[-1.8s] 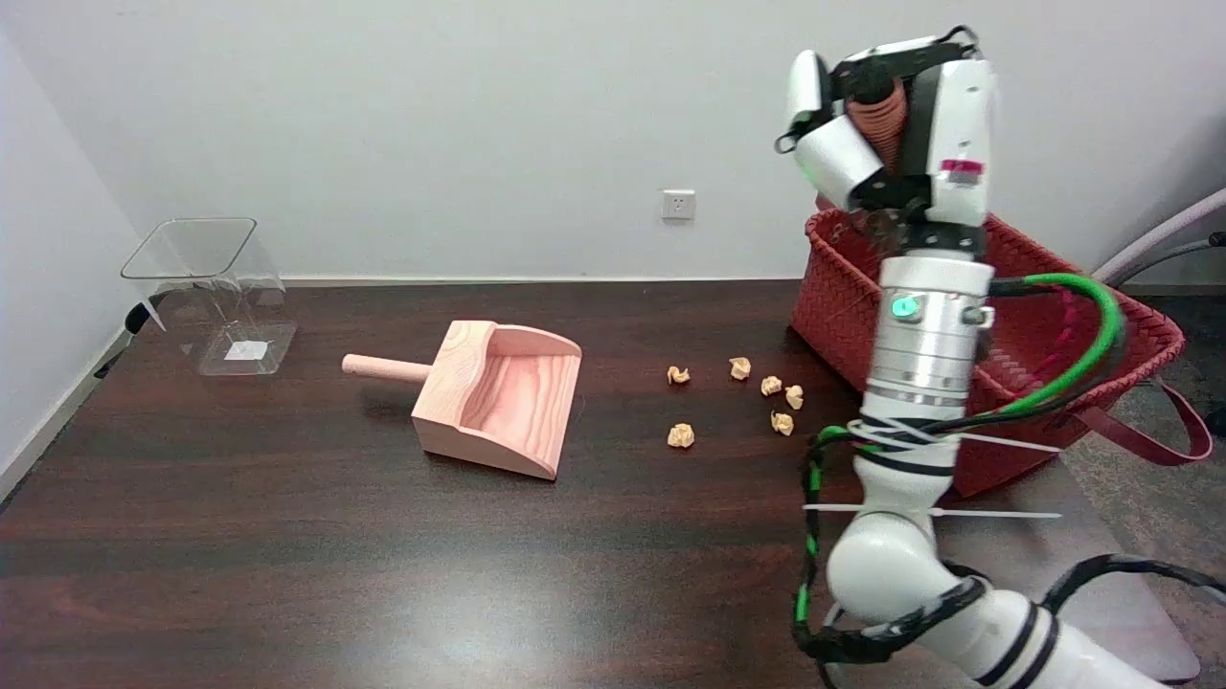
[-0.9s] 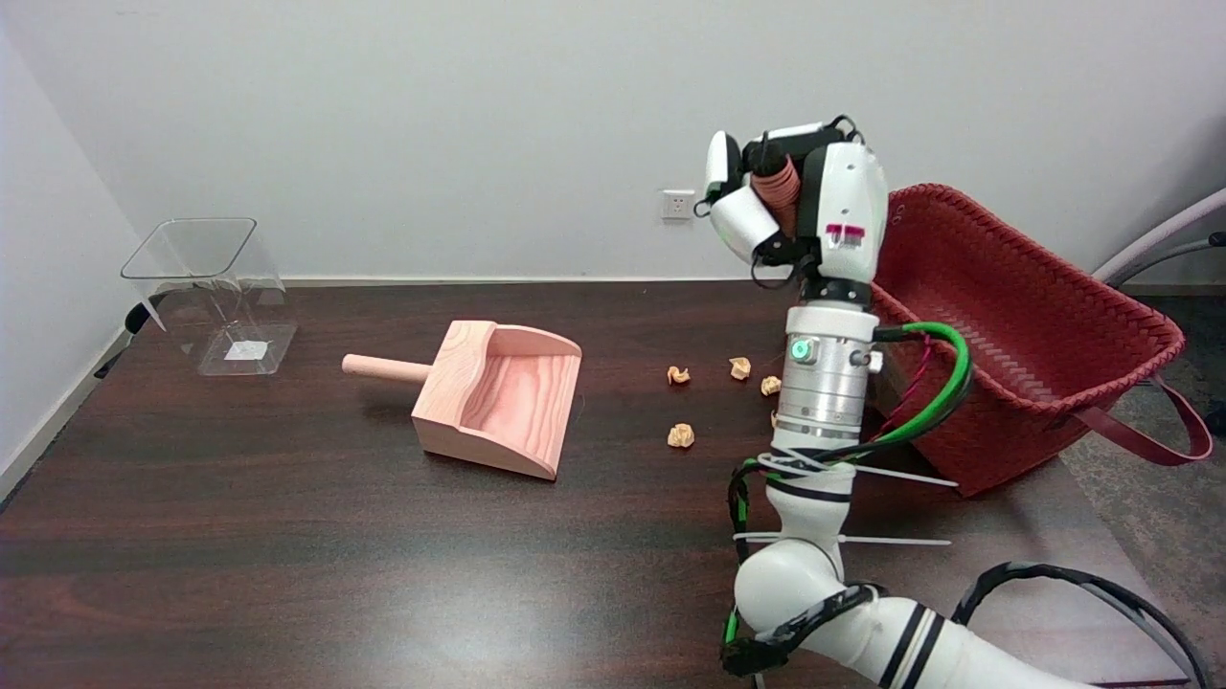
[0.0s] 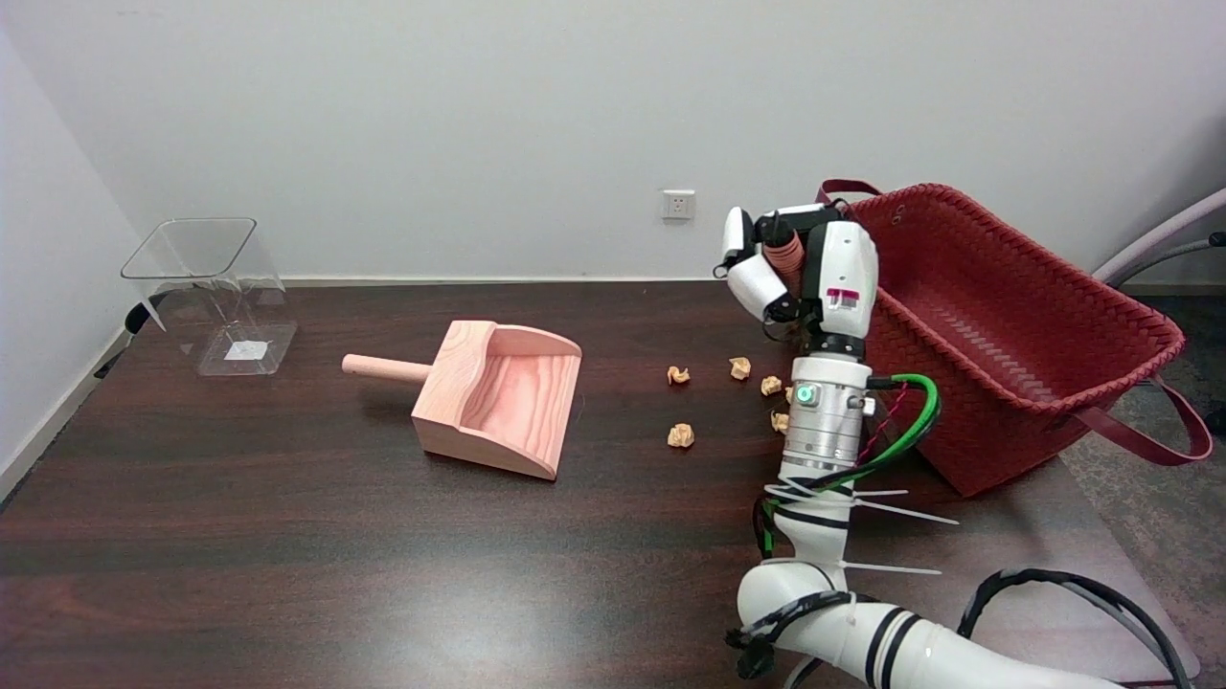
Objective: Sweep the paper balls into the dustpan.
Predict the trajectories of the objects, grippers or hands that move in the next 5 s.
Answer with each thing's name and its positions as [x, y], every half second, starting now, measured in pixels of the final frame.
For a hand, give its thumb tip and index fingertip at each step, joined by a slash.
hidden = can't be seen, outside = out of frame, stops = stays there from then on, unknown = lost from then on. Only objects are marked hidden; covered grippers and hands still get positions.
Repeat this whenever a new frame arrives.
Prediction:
brown straw hand broom: [826, 346] [837, 350] [837, 350] [805, 352] [757, 351] [710, 348] [664, 344] [625, 333] [607, 324] [604, 314] [623, 296]
tan paper ball: [678, 375] [678, 375] [678, 375] [678, 375] [678, 375] [644, 374] [599, 377] [554, 393] [541, 394] stops
tan paper ball: [739, 367] [739, 367] [739, 367] [739, 367] [717, 366] [664, 375] [604, 388] [556, 401] [546, 400] stops
tan paper ball: [770, 385] [770, 385] [770, 385] [770, 385] [730, 382] [677, 384] [619, 392] [560, 416] [539, 418] stops
tan paper ball: [795, 396] [795, 396] [795, 396] hidden hidden hidden [634, 401] [574, 412] [559, 415] hidden [554, 411]
tan paper ball: [782, 423] [782, 423] [782, 423] hidden hidden hidden hidden [583, 427] [567, 440] stops
tan paper ball: [680, 436] [680, 436] [680, 436] [680, 436] [680, 436] hidden hidden [547, 427] [534, 434] stops
white robot hand: [738, 212]/[764, 228] [759, 216]/[784, 230] [760, 224]/[785, 235] [741, 232]/[764, 247] [698, 225]/[723, 244] [662, 218]/[684, 241] [633, 208]/[651, 237] [629, 186]/[641, 225] [632, 169]/[636, 214] [629, 152]/[633, 202] [604, 132]/[623, 177]

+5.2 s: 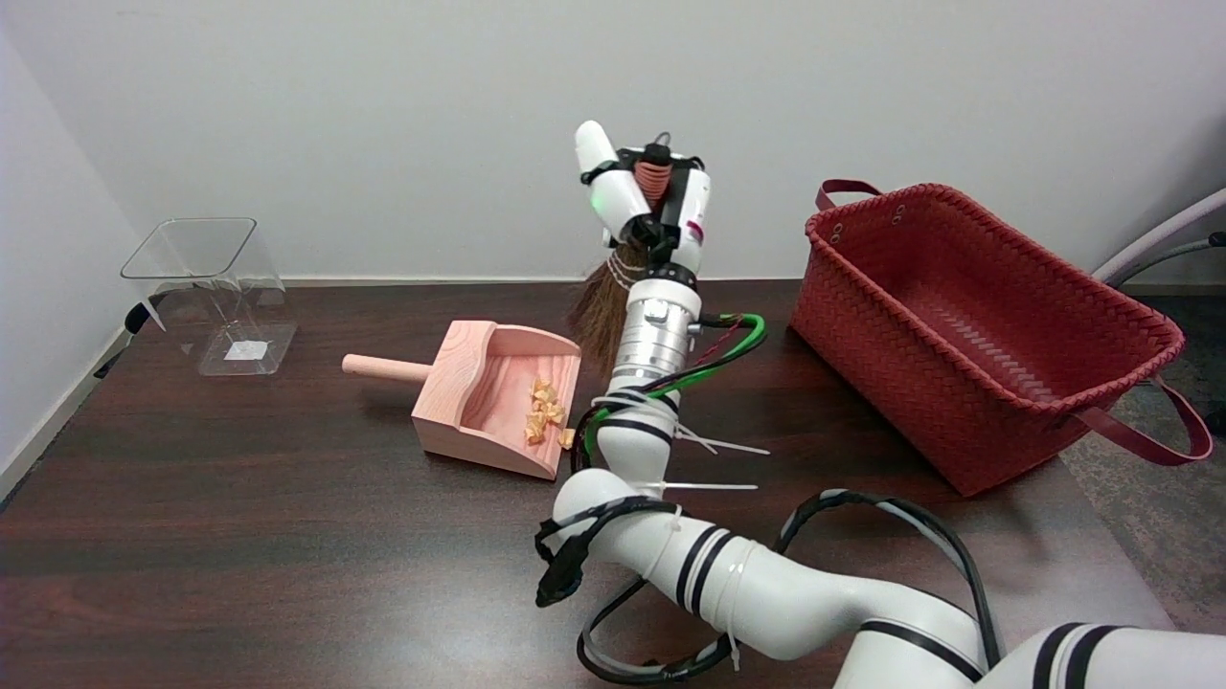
brown straw hand broom: [634, 287] [607, 300] [590, 325] [594, 352] [603, 373] [590, 371] [572, 369] [561, 364] [561, 358] [561, 351] [567, 335]
tan paper ball: [540, 394] [540, 394] [540, 394] [540, 394] [540, 394] [538, 395] [521, 397] [483, 402] hidden hidden [471, 406]
tan paper ball: [546, 396] [546, 396] [546, 396] [546, 396] [546, 396] [544, 397] [526, 403] [492, 406] hidden hidden [473, 413]
tan paper ball: [536, 419] [536, 419] [536, 419] [536, 419] [536, 419] [535, 420] [520, 419] [486, 412] [481, 415] stops
tan paper ball: [554, 411] [554, 411] [554, 411] [554, 411] [554, 411] [550, 412] [531, 411] [511, 400] hidden hidden hidden
tan paper ball: [567, 438] hidden hidden hidden [567, 438] [561, 437] [534, 429] [519, 425] hidden hidden hidden
tan paper ball: [534, 434] [534, 434] [534, 434] [534, 434] [534, 434] [534, 435] [529, 436] [511, 432] [501, 429] [491, 426] [487, 425]
white robot hand: [590, 124]/[617, 165] [517, 155]/[554, 180] [477, 189]/[517, 205] [487, 234]/[523, 241] [508, 253]/[538, 264] [519, 234]/[548, 261] [538, 225]/[558, 264] [562, 212]/[570, 262] [574, 198]/[578, 252] [587, 185]/[585, 241] [587, 164]/[590, 221]

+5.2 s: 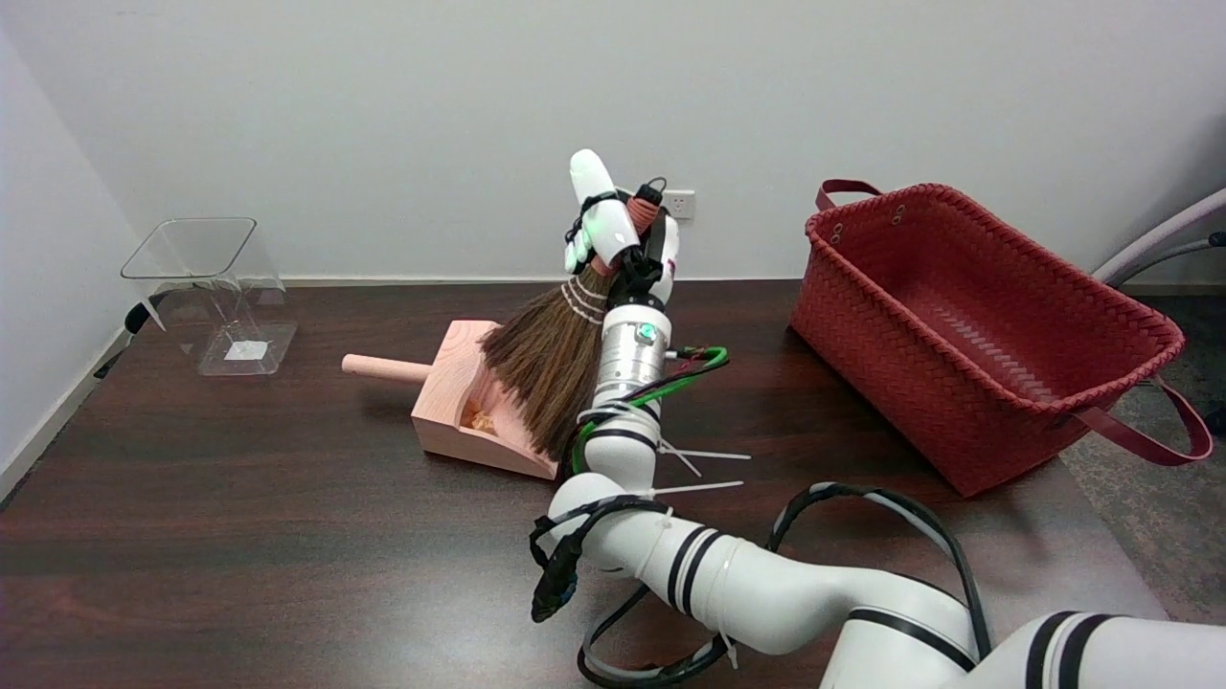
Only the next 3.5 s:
brown straw hand broom: [571, 325] [592, 306] [567, 354] [551, 378] [563, 344] [581, 313] [598, 293] [620, 275]
tan paper ball: [471, 406] [471, 406] hidden [442, 410] stops
tan paper ball: [475, 421] [475, 421] [475, 421] [452, 426] stops
tan paper ball: hidden hidden hidden hidden hidden [544, 390] [570, 409] [577, 413]
white robot hand: [584, 153]/[592, 211] [582, 138]/[601, 188] [562, 190]/[579, 240] [531, 218]/[556, 262] [526, 185]/[556, 224] [539, 150]/[573, 187] [553, 131]/[586, 168] [566, 118]/[600, 151]

